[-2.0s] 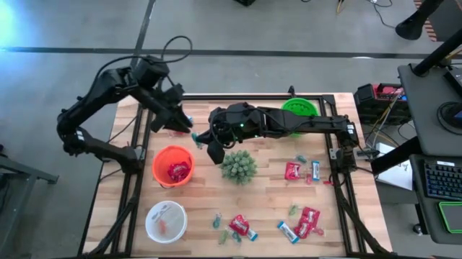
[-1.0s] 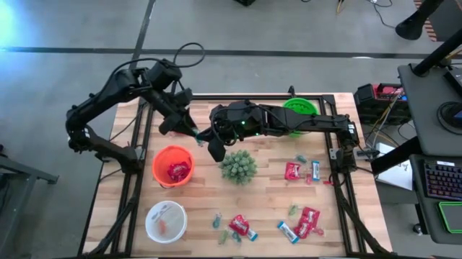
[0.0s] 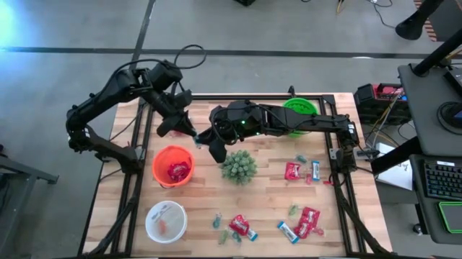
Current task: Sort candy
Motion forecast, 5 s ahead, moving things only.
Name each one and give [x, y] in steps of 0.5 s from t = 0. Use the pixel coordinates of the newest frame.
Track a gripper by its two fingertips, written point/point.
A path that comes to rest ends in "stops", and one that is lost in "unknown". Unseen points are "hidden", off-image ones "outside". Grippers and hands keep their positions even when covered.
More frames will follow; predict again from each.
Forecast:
teal wrapped candy: [196, 139] [174, 164] [161, 181] [164, 205] [168, 214] [172, 217] [175, 221] stops
robot's left gripper: [195, 135]/[195, 136] [171, 160]/[171, 160] [159, 176]/[159, 176] [162, 203]/[162, 203] [167, 211]/[167, 211] [169, 207]/[169, 213] [171, 168]/[173, 174] [164, 150]/[165, 157] [160, 148]/[160, 155] [157, 149]/[156, 156] [154, 147]/[154, 154]
robot's right gripper: [197, 141]/[198, 137] [214, 129]/[217, 122] [221, 124]/[225, 118] [231, 125]/[234, 119] [237, 126]/[240, 119] [238, 122]/[241, 115] [242, 112]/[245, 105] [250, 135]/[254, 129] [239, 165]/[244, 159] [231, 198]/[236, 192] [234, 216]/[239, 210]

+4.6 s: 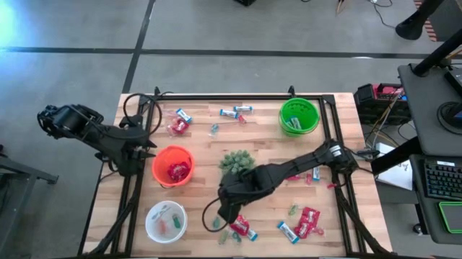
red candy packet: [239, 225] [239, 225] [239, 225] [240, 226] [241, 226] [241, 225] [241, 222] [241, 219] [224, 202] [203, 181] [195, 168]
blue and white candy roll: [247, 231] [247, 231] [247, 231] [248, 231] [249, 230] [250, 229] [249, 224] [248, 220] stops
robot's left gripper: [156, 148]/[155, 155] [154, 147]/[154, 154] [154, 149]/[153, 156] [154, 149]/[153, 156] [154, 149]/[153, 156] [154, 149]/[153, 156] [152, 153]/[151, 160] [152, 154]/[150, 162] [156, 156]/[154, 163] [165, 158]/[163, 165] [178, 156]/[178, 163]
robot's right gripper: [228, 206]/[233, 199] [236, 219]/[240, 212] [241, 225]/[245, 218] [240, 225]/[244, 219] [241, 225]/[245, 220] [239, 226]/[239, 226] [239, 217]/[240, 217] [242, 216]/[242, 215] [229, 212]/[229, 212] [204, 183]/[204, 183] [200, 161]/[200, 161]

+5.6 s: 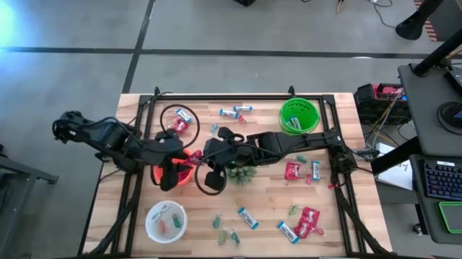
red candy packet: [194, 158] [195, 157] [194, 157] [173, 155] [169, 163] [178, 170] stops
robot's left gripper: [192, 160]/[192, 167] [198, 159]/[199, 163] [196, 162]/[196, 162] [170, 162]/[170, 162] [156, 160]/[156, 161] [153, 156]/[152, 164] stops
robot's right gripper: [201, 158]/[201, 158] [201, 160]/[201, 160] [203, 161]/[203, 159] [205, 157]/[207, 150] [224, 154]/[228, 149] [243, 161]/[248, 155] [251, 176]/[258, 171] [276, 195]/[284, 193] [290, 217]/[298, 217] [296, 222]/[307, 222] [297, 225]/[308, 226]

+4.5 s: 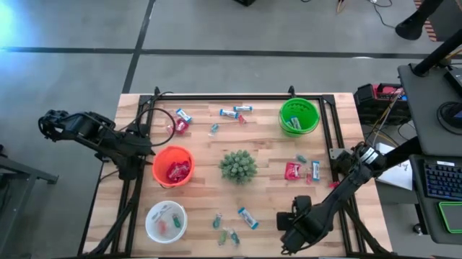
red candy packet: hidden hidden hidden hidden hidden [278, 206] [257, 188] [235, 174] [222, 169] [211, 163] [206, 163]
robot's left gripper: [154, 156]/[152, 164] [154, 156]/[153, 164] [156, 157]/[154, 164] [156, 158]/[155, 166] [156, 158]/[155, 165] [160, 157]/[158, 164] [172, 157]/[169, 165] [185, 159]/[182, 168] [193, 163]/[190, 172] [201, 164]/[198, 174] [209, 164]/[206, 174]
robot's right gripper: [296, 222]/[307, 222] [297, 225]/[308, 226] [301, 228]/[311, 229] [300, 229]/[305, 228] [306, 229]/[307, 229] [276, 207]/[277, 207] [255, 187]/[255, 187] [236, 174]/[236, 174] [222, 170]/[222, 170] [209, 165]/[209, 164] [205, 164]/[205, 163]

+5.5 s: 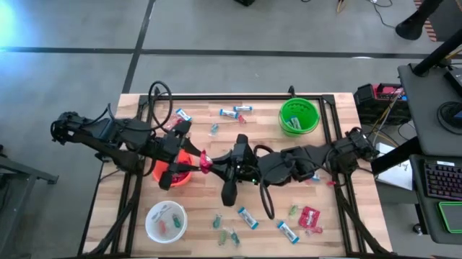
red candy packet: [205, 162] [204, 159] [203, 159] [203, 160] [199, 159] [184, 152] [165, 152] [165, 157] [178, 163] [182, 165] [183, 165]
robot's left gripper: [209, 160]/[206, 170] [208, 164]/[205, 174] [208, 164]/[205, 173] [207, 166]/[207, 167] [206, 167]/[206, 167] [184, 157]/[184, 158] [162, 156]/[162, 156] [161, 159]/[161, 159] [165, 157]/[165, 161] [166, 150]/[167, 156] [164, 137]/[166, 142]
robot's right gripper: [204, 162]/[204, 161] [204, 158]/[204, 157] [202, 160]/[202, 159] [201, 161]/[202, 160] [200, 164]/[203, 157] [202, 161]/[206, 150] [227, 151]/[233, 142] [250, 135]/[256, 128] [259, 118]/[265, 110] [270, 99]/[276, 91] [253, 89]/[257, 81]

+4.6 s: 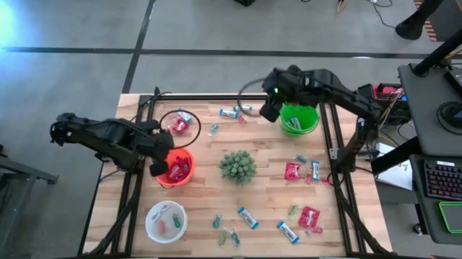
blue and white candy roll: [243, 109] [243, 109] [243, 109] [243, 109] [243, 109] [243, 109] [243, 108] [244, 107] [245, 106] [247, 104] [253, 99]
robot's left gripper: [167, 147]/[168, 152] [162, 136]/[164, 141] [159, 133]/[161, 138] stops
robot's right gripper: [267, 97]/[273, 89] [250, 88]/[254, 81] [237, 94]/[241, 88] [237, 96]/[240, 92] [240, 105]/[243, 100] [244, 109]/[246, 105] [245, 109]/[248, 105] [244, 110]/[247, 106] [248, 108]/[249, 107] [252, 106]/[252, 106] [258, 102]/[258, 102]

